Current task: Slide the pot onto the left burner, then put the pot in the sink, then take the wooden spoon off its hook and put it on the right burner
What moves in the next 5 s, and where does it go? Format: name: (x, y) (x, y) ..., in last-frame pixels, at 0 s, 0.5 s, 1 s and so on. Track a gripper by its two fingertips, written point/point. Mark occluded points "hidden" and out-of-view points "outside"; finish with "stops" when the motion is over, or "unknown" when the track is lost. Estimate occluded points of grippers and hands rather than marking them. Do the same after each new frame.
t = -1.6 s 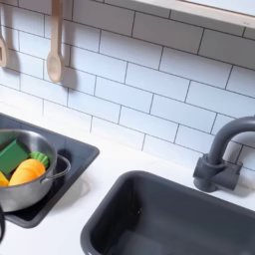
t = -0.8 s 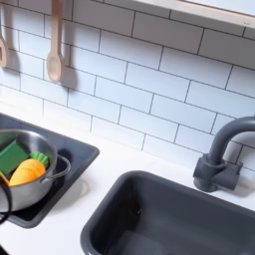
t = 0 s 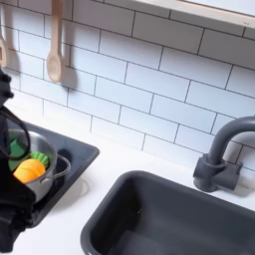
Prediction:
green block: (11, 157) (11, 157) (11, 157) (11, 157) (11, 157) (11, 157) (8, 158) stops
orange toy carrot: (28, 172) (28, 172) (28, 172) (28, 172) (28, 172) (28, 172) (29, 172) (30, 172) (31, 170) (31, 167) (31, 166)
black robot gripper: (5, 251)/(0, 237) (18, 218)/(0, 205) (31, 185)/(0, 173) (33, 166)/(0, 156) (28, 158)/(0, 150) (24, 153)/(0, 146) (22, 160)/(0, 153) (20, 166)/(0, 159) (14, 162)/(0, 157) (7, 156)/(0, 153) (3, 147)/(0, 144)

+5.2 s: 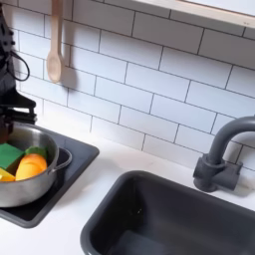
steel pot: (18, 166) (18, 166) (18, 166) (18, 166) (18, 166) (18, 169) (18, 172) (19, 175) (17, 175) (14, 176) (10, 175)
green block: (7, 158) (6, 158) (6, 158) (6, 158) (6, 158) (8, 160) (10, 163) (12, 165) (12, 166) (12, 166) (9, 166)
orange toy carrot: (31, 166) (31, 166) (31, 166) (31, 166) (31, 166) (30, 170) (30, 175) (29, 179) (26, 180) (24, 180) (19, 181)
black robot gripper: (2, 143)/(0, 140) (0, 129)/(0, 127) outside outside outside outside outside outside outside outside outside

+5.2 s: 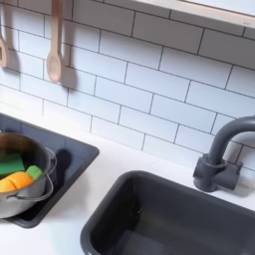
steel pot: (9, 175) (6, 170) (1, 160) (0, 152) (0, 146) (0, 139) (0, 133) (0, 131) (0, 131) (0, 131) (0, 133)
green block: (8, 165) (6, 160) (4, 154) hidden hidden hidden hidden hidden hidden hidden hidden
orange toy carrot: (17, 181) (15, 175) (9, 162) (2, 157) hidden hidden hidden hidden hidden hidden hidden

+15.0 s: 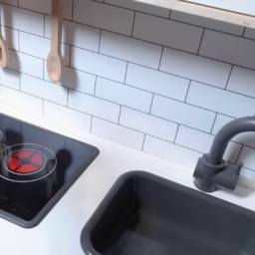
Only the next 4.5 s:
black robot gripper: outside (3, 116)/(0, 108) (11, 105)/(0, 97) (21, 93)/(0, 86) (29, 81)/(0, 74) (40, 72)/(7, 66) (53, 68)/(20, 63) (60, 64)/(28, 59) (64, 58)/(31, 53) (69, 56)/(37, 50)

